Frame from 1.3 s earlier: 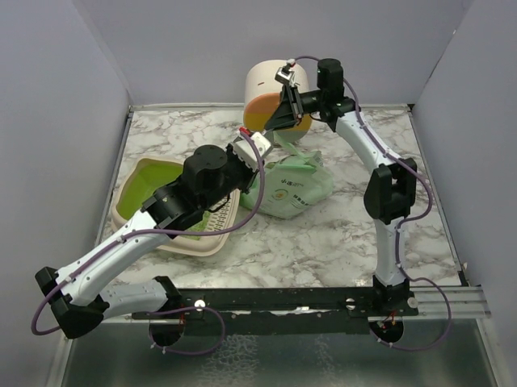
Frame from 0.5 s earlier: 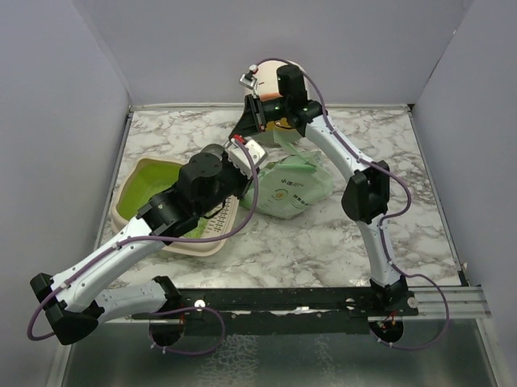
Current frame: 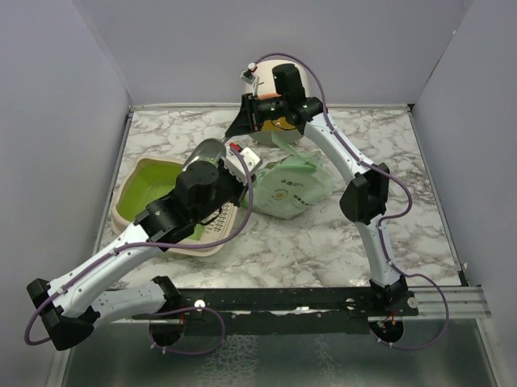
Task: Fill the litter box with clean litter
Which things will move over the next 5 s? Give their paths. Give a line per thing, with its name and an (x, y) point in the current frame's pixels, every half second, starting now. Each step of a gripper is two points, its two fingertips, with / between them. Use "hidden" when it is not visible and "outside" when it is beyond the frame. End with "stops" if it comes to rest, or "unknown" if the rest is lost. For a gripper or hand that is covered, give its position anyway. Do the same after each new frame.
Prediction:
grey metal scoop: (212, 148) (203, 149) (194, 150) (187, 151) (224, 115) (395, 93) (399, 148) (380, 185) (369, 202) (367, 203) (360, 211)
robot's left gripper: (251, 173)/(256, 177) (244, 178)/(249, 182) (239, 182)/(244, 186) (238, 183)/(244, 188) (242, 180)/(250, 187) (258, 164)/(273, 181) (277, 169)/(289, 187) (283, 172)/(294, 190) stops
robot's right gripper: (224, 136)/(226, 135) (209, 139)/(212, 136) (194, 140)/(198, 134) (190, 146)/(193, 140) (231, 111)/(236, 105) (400, 87)/(408, 86) (409, 142)/(416, 143) (392, 170)/(397, 169) (381, 192)/(385, 192) stops

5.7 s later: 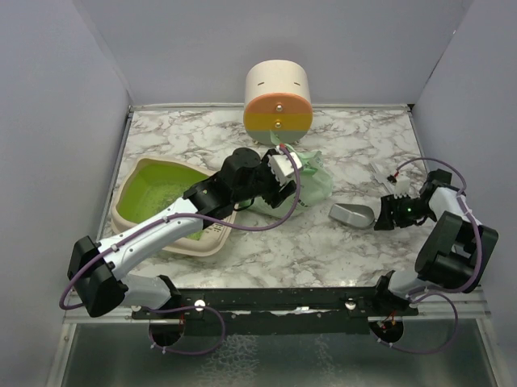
grey metal scoop: (361, 217) (374, 218) stops
light green litter bag: (288, 185) (288, 185) (288, 185) (289, 185) (290, 185) (284, 185) (279, 185) (277, 184) (276, 183) (277, 180) (274, 175)
robot's left gripper: (286, 173)/(296, 191) (286, 173)/(297, 192) (288, 174)/(299, 192) (292, 180)/(294, 183) (277, 174)/(278, 174) (252, 170)/(253, 170) (245, 167)/(246, 167) (242, 167)/(243, 167) (241, 166)/(241, 167) (243, 150)/(244, 151) (236, 150)/(237, 150)
robot's right gripper: (375, 227)/(387, 225) (384, 219)/(400, 212) (384, 223)/(400, 215) (379, 189)/(394, 179) (371, 182)/(382, 169) (351, 186)/(356, 169) (325, 191)/(326, 174) (311, 182)/(312, 165) (304, 179)/(304, 177) (336, 164)/(337, 162) (331, 177)/(335, 160)

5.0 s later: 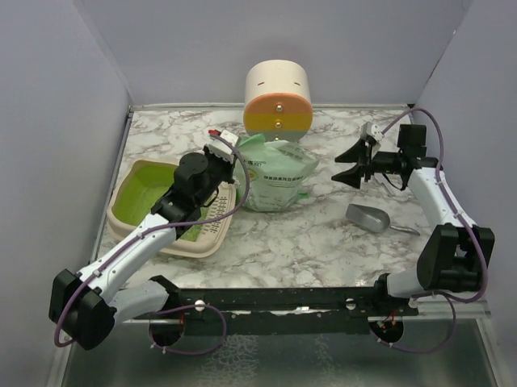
light green litter bag: (274, 175) (271, 174) (271, 175) (267, 175) (277, 170) (278, 176) (278, 183) (278, 185) (276, 185) stops
robot's left gripper: (236, 150)/(237, 151) (236, 151)/(237, 151) (234, 150)/(235, 151) (230, 155)/(231, 155) (250, 136)/(250, 137) (247, 145)/(248, 146) (241, 163)/(242, 164) (240, 166)/(241, 166) (240, 167)/(241, 167) (241, 167)/(242, 167) (246, 155)/(247, 156)
robot's right gripper: (331, 177)/(334, 159) (305, 186)/(303, 169) (300, 181)/(298, 165) (295, 169)/(295, 167) (321, 169)/(321, 168) (321, 178)/(321, 176) (323, 177)/(323, 175) (332, 173)/(333, 161) (308, 186)/(305, 162) (299, 187)/(297, 176) (298, 182)/(298, 179)

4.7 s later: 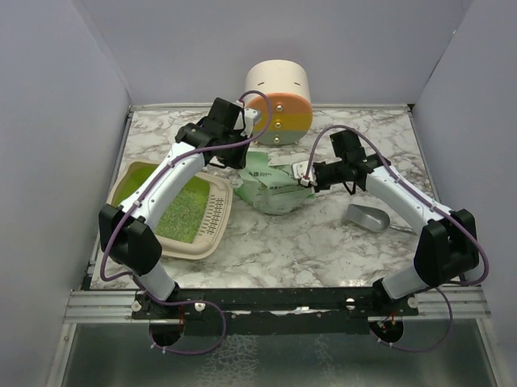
robot's left gripper: (244, 164)/(244, 165) (233, 138)/(246, 150) (239, 162)/(256, 189) (266, 147)/(276, 178) (264, 157)/(269, 189) (259, 160)/(263, 190) (266, 174)/(266, 175) stops
robot's right gripper: (299, 184)/(299, 182) (297, 181)/(297, 178) (297, 185)/(297, 183) (296, 184)/(296, 182) (298, 183)/(298, 181) (301, 180)/(301, 178) (309, 181)/(309, 179) (321, 177)/(322, 175) (323, 171)/(323, 159) (289, 179)/(286, 161) (280, 176)/(279, 174)

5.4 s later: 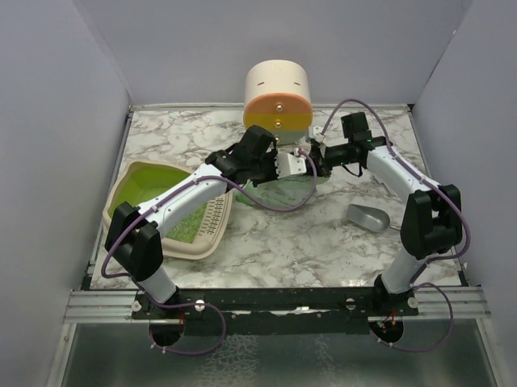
robot's left gripper: (269, 170)/(269, 171) (265, 169)/(266, 170) (268, 137)/(276, 163) (301, 160)/(304, 187) (295, 158)/(296, 183) (287, 178)/(287, 181) (280, 174)/(280, 177) (278, 174)/(279, 175) (273, 155)/(282, 173) (287, 135)/(298, 155) (299, 130)/(311, 149)
robot's right gripper: (299, 173)/(299, 171) (320, 177)/(320, 176) (327, 176)/(327, 175) (327, 176)/(328, 175) (328, 177)/(328, 175) (328, 177)/(328, 175) (327, 176)/(327, 174) (327, 175)/(327, 173) (330, 170)/(331, 164) (331, 158)/(334, 149) (359, 141)/(364, 136)

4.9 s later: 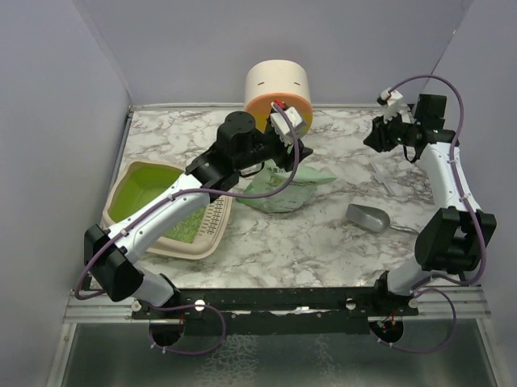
thin pale bag clip: (382, 178) (382, 178) (382, 178) (382, 178) (382, 178) (382, 178) (382, 177) (381, 177) (387, 162) (394, 145) (363, 164)
robot's left gripper: (300, 131)/(312, 150) (295, 145)/(309, 164) (295, 152)/(308, 169) (295, 154)/(308, 171) (294, 158)/(306, 175) (294, 155)/(307, 174) (294, 158)/(307, 176) (292, 161)/(305, 179) (292, 161)/(305, 178) (298, 146)/(316, 172) (325, 110)/(334, 139)
robot's right gripper: (364, 142)/(370, 138) (379, 170)/(389, 165) (379, 176)/(389, 171) (372, 186)/(382, 180) (382, 177)/(384, 176) (381, 160)/(383, 159) (374, 175)/(384, 170) (377, 180)/(386, 175) (379, 174)/(381, 173) (397, 146)/(399, 146) (360, 175)/(360, 173)

